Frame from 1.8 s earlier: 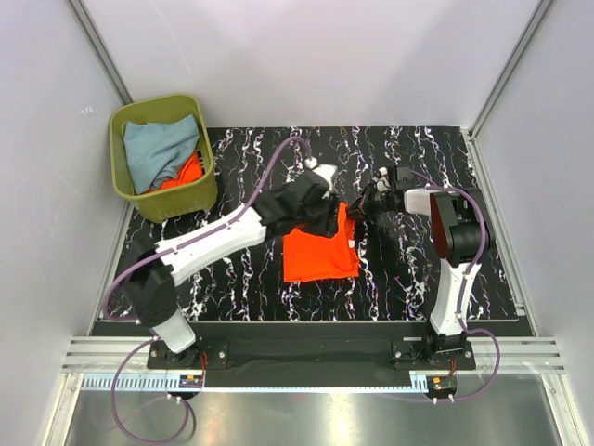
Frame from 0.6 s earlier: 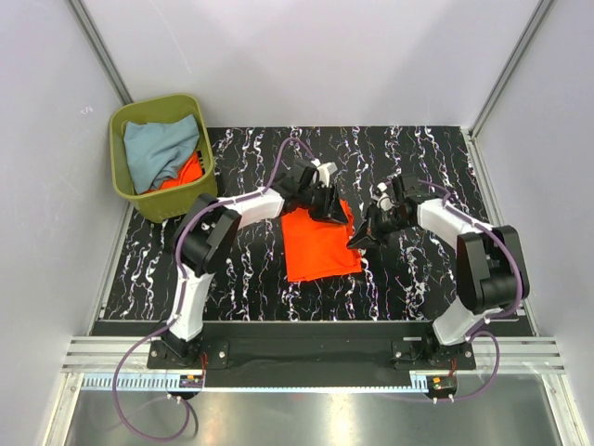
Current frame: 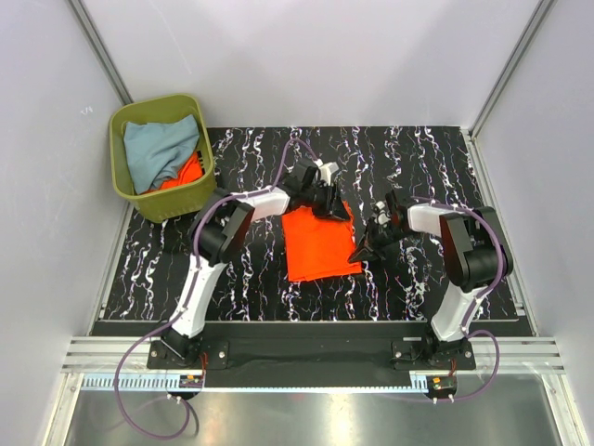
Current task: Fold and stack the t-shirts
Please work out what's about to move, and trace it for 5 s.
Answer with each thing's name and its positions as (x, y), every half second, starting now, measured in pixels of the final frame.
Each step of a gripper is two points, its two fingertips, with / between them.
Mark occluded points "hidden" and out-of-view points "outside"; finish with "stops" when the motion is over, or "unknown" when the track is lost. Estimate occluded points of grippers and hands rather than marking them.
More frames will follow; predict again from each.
folded orange t-shirt: (320, 242) (318, 238) (316, 235) (315, 234) (316, 232) (320, 234) (314, 237) (303, 242) (303, 242) (297, 246) (297, 246)
left gripper: (350, 219)/(344, 220) (337, 191)/(326, 192) (313, 185)/(300, 186) (286, 207)/(274, 208) (277, 220)/(267, 221) (283, 226)/(276, 228) (304, 228)/(296, 230) (288, 246)/(282, 248) (290, 258)/(285, 260) (270, 263)/(265, 266) (271, 256)/(265, 259)
right gripper: (349, 260)/(356, 262) (357, 258)/(364, 263) (366, 253)/(375, 263) (370, 242)/(381, 256) (369, 222)/(379, 233) (357, 214)/(366, 220) (333, 237)/(339, 241) (332, 234)/(338, 238) (314, 221)/(320, 225) (325, 230)/(331, 234) (318, 236)/(324, 241)

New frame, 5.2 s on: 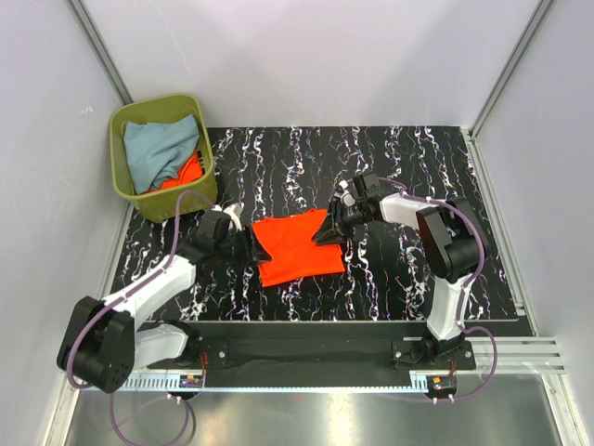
left gripper: (271, 258)/(265, 261) (265, 280)/(258, 284) (265, 278)/(258, 284) (265, 277)/(258, 284) (267, 275)/(261, 281) (268, 276)/(263, 281) (267, 277)/(262, 281) (264, 275)/(258, 282) (266, 246)/(258, 251) (256, 226)/(250, 230) (250, 232)/(243, 236)
right gripper: (312, 239)/(318, 244) (280, 202)/(294, 207) (259, 216)/(274, 221) (254, 227)/(267, 228) (256, 224)/(265, 226) (256, 226)/(263, 227) (254, 225)/(260, 226) (248, 226)/(257, 229) (284, 199)/(296, 202) (313, 238)/(321, 239) (317, 214)/(334, 220)

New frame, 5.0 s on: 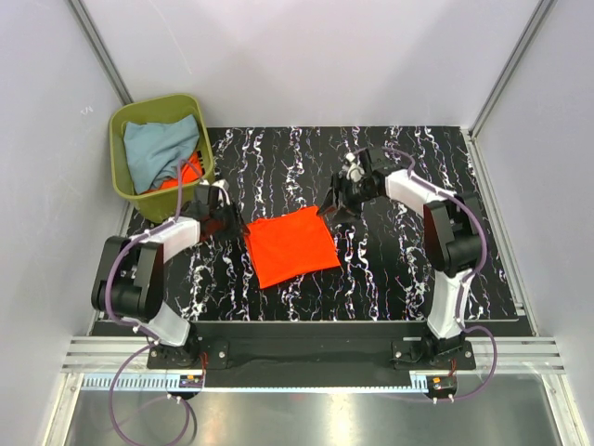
folded orange t-shirt: (291, 246) (291, 246) (291, 246) (291, 246) (291, 246) (290, 247) (289, 248) (294, 245) (305, 238) (370, 203) (432, 168)
left gripper: (250, 232)/(243, 236) (271, 252)/(261, 259) (288, 263)/(275, 273) (282, 267)/(267, 280) (268, 272)/(252, 287) (265, 276)/(249, 290) (265, 275)/(251, 289) (262, 274)/(248, 288) stops
right gripper: (317, 214)/(334, 220) (322, 224)/(341, 231) (327, 235)/(347, 244) (323, 221)/(339, 229) (313, 205)/(326, 211) (310, 209)/(321, 214) (309, 214)/(316, 216) (318, 215)/(324, 215) (334, 213)/(340, 213) (395, 177)/(400, 178) (452, 140)/(457, 143)

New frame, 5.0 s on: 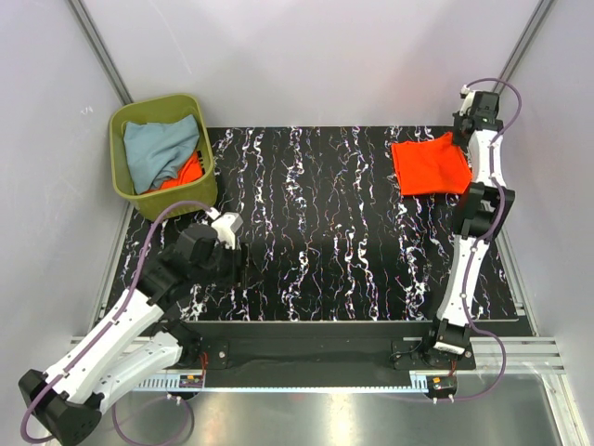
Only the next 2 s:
folded orange t-shirt: (432, 166) (433, 161) (436, 155) stops
right gripper: (453, 139)/(458, 142) (451, 140)/(456, 144) (453, 137)/(457, 141) (447, 131)/(457, 140) (432, 114)/(447, 121)

